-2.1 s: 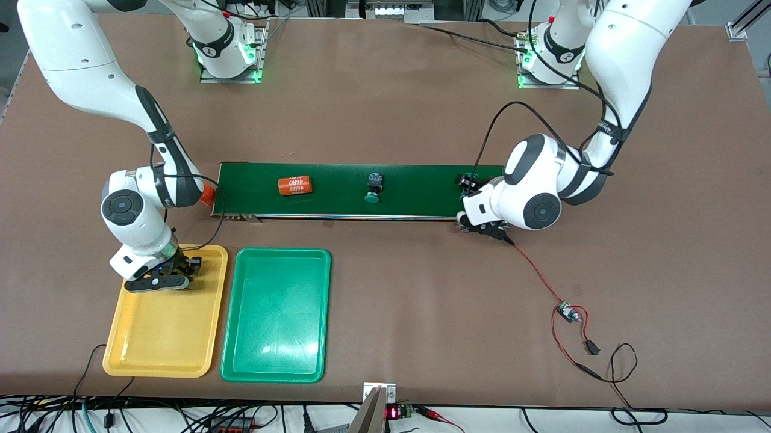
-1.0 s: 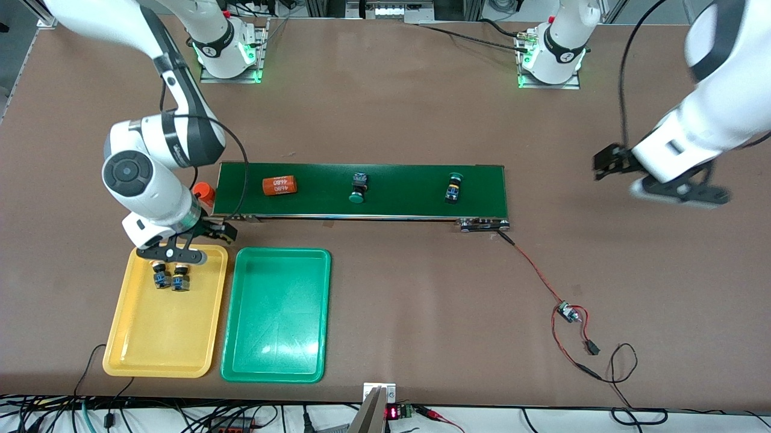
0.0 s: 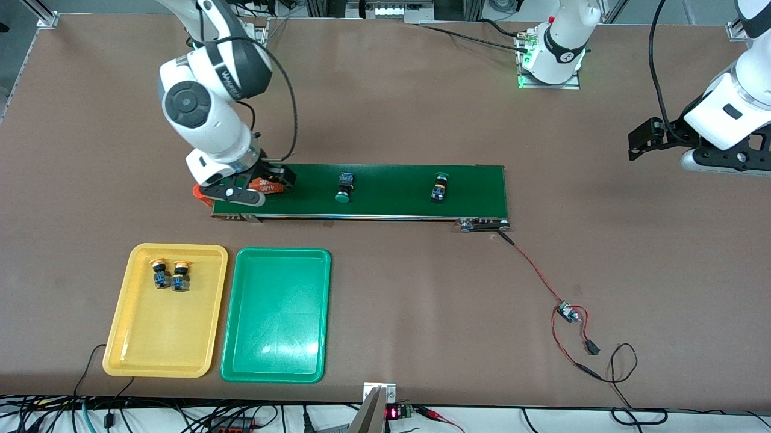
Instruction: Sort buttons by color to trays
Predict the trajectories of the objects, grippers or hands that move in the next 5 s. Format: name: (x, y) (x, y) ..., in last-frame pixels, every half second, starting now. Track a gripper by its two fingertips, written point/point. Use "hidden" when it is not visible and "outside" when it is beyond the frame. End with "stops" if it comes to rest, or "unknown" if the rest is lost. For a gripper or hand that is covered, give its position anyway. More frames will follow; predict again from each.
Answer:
orange cylinder: (266, 185) (259, 185) (252, 185) (245, 185) (238, 184) (231, 184) (224, 184) (219, 184) hidden (192, 173) (168, 175)
orange cylinder: (205, 194) (205, 194) (205, 194) (205, 194) (205, 194) (205, 194) (205, 194) (205, 194) hidden (199, 220) (199, 221)
green push button: (345, 188) (337, 188) (330, 188) (324, 187) (318, 187) (311, 186) (306, 186) hidden hidden (275, 278) (275, 280)
green push button: (440, 186) (433, 186) (427, 186) (420, 186) (413, 186) (406, 186) (399, 186) (391, 186) (384, 186) (377, 186) (370, 186)
robot's left gripper: (631, 157)/(681, 161) (619, 150)/(668, 155) (607, 146)/(656, 149) stops
robot's right gripper: (251, 180)/(286, 186) (279, 178)/(312, 184) (287, 185)/(320, 187) (291, 185)/(324, 187) (296, 189)/(328, 190) (300, 193)/(321, 193) (297, 201)/(308, 202) (262, 227)/(275, 227) (247, 274)/(259, 273) (268, 288)/(279, 288) (254, 291)/(286, 289)

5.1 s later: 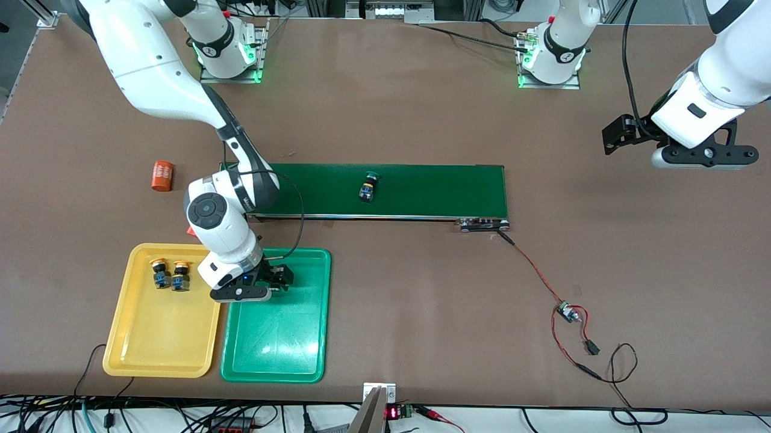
orange cylinder: (163, 176) (146, 177) (130, 177) (117, 178) (110, 179) stops
green push button: (369, 186) (362, 186) (354, 186) (347, 186) (340, 186) (333, 186) (326, 186) (320, 186) (313, 186) (307, 186) (300, 189)
robot's right gripper: (251, 289)/(284, 288) (253, 253)/(289, 257) (273, 220)/(308, 225) (283, 200)/(315, 209) (291, 181)/(322, 192) (295, 177)/(327, 179) (291, 179)/(324, 181) (292, 184)/(324, 186) (295, 186)/(326, 188) (299, 189)/(323, 191) (303, 193)/(314, 195)

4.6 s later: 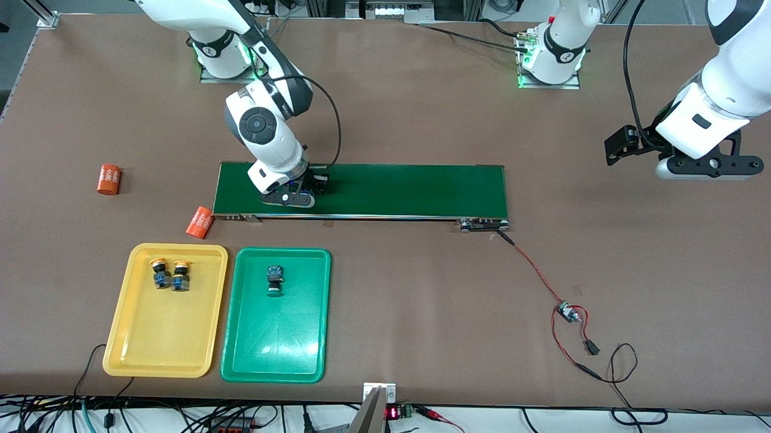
green push button: (306, 186) (298, 190) (293, 192) hidden hidden (299, 283) (307, 289) stops
robot's right gripper: (302, 190)/(320, 192) (302, 195)/(313, 196) (282, 212)/(294, 213) (271, 253)/(283, 254) (281, 284)/(293, 284) (290, 292)/(302, 292) (281, 293)/(309, 293) (268, 292)/(302, 293) (204, 263)/(244, 265) (94, 221)/(140, 222) (63, 166)/(111, 166)

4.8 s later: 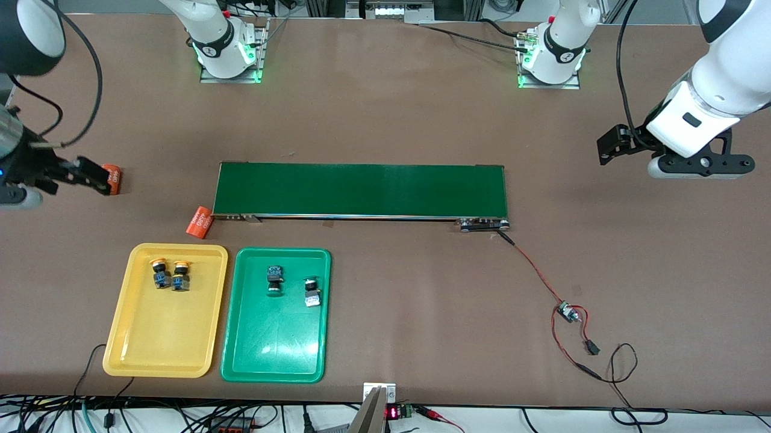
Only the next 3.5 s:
robot's right gripper: (59, 191)/(108, 192) (70, 154)/(117, 154) (62, 154)/(110, 155) (61, 157)/(108, 158) (64, 157)/(112, 158) (64, 158)/(112, 159) (77, 160)/(122, 161) (80, 161)/(125, 162)

